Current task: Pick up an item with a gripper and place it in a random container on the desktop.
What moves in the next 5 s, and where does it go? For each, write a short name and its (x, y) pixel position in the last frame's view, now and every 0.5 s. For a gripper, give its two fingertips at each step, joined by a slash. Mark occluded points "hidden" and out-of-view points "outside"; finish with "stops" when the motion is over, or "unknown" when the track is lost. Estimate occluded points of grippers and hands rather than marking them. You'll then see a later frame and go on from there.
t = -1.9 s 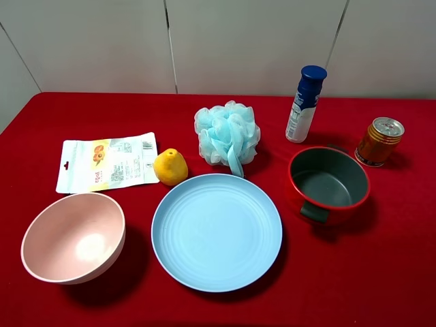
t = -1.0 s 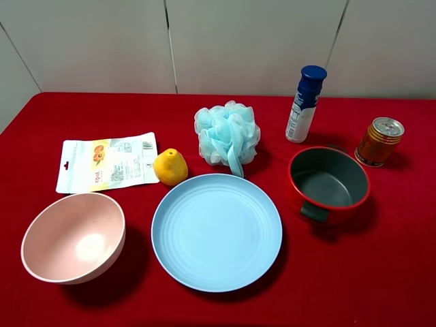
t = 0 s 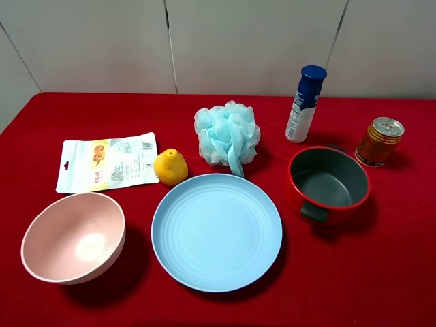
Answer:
black robot gripper: outside outside (16, 111)/(76, 123) (53, 114)/(112, 127) (104, 125)/(160, 138) (131, 140)/(184, 153) (141, 155)/(192, 164) (149, 164)/(196, 170) (154, 168)/(195, 172) (159, 172)/(193, 174) (161, 169)/(195, 171)

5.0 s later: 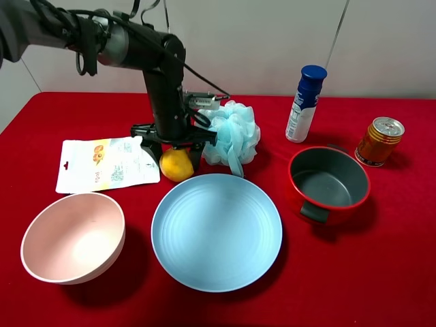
yellow pear: (177, 163) (174, 148) (173, 123) (178, 107) (195, 119) (201, 157) (196, 195) (199, 214) (210, 216) stops
black robot gripper: (161, 168)/(195, 171) (157, 152)/(193, 157) (155, 127)/(194, 133) (158, 110)/(200, 118) (176, 120)/(217, 131) (184, 155)/(222, 173) (181, 192)/(216, 215) (185, 210)/(218, 232) (195, 211)/(229, 232) (189, 205)/(235, 237) (188, 201)/(237, 236)

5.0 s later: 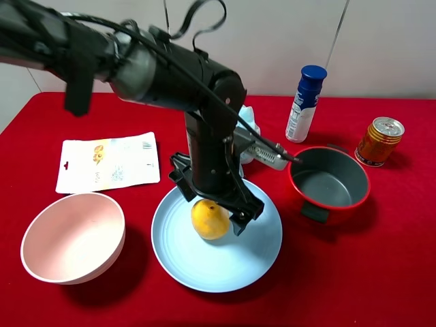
black robot gripper: (188, 201)/(237, 236) (164, 176)/(219, 215) (140, 151)/(200, 195) (81, 146)/(148, 194) (0, 167)/(76, 221) outside outside outside outside outside outside

